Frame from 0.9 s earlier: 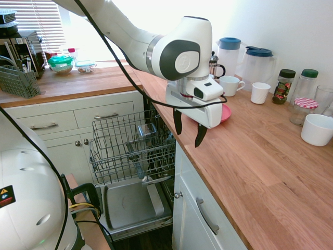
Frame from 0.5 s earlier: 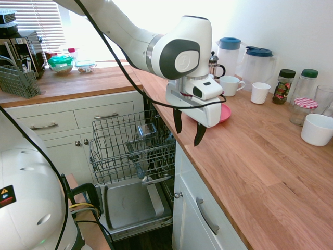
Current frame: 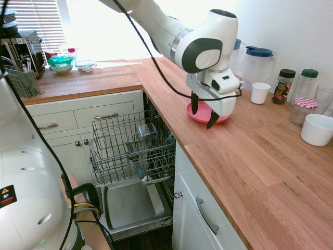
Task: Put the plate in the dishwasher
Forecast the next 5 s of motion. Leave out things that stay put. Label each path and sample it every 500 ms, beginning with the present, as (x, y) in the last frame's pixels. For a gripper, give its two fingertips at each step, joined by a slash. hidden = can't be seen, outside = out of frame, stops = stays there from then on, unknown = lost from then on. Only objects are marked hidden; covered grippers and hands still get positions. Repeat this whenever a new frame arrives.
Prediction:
pink plate: (209, 112) (209, 112) (209, 112) (209, 112) (208, 112) (206, 109) (200, 103) (174, 95) (158, 87) (142, 84) (127, 86)
gripper: (209, 127)/(196, 114) (220, 123)/(210, 108) (221, 125)/(212, 109) (224, 127)/(214, 111) (223, 125)/(218, 117) (220, 122)/(219, 120) (218, 107)/(218, 107) (192, 87)/(192, 87) (166, 70)/(166, 70) (153, 71)/(153, 71) (123, 68)/(123, 68)

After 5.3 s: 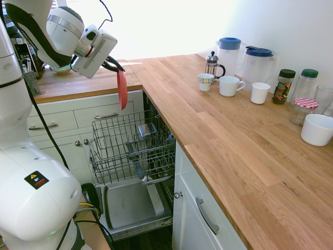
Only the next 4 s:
pink plate: (122, 89) (119, 101) (117, 117) (117, 122) (115, 125) (114, 130) (117, 134) (116, 137) (116, 137)
gripper: (122, 70)/(122, 70) (118, 82)/(118, 82) (115, 102)/(115, 102) (115, 106)/(115, 106) (113, 110)/(113, 110) (111, 117)/(111, 117) (115, 119)/(115, 119) (116, 119)/(113, 121) (116, 114)/(108, 120)

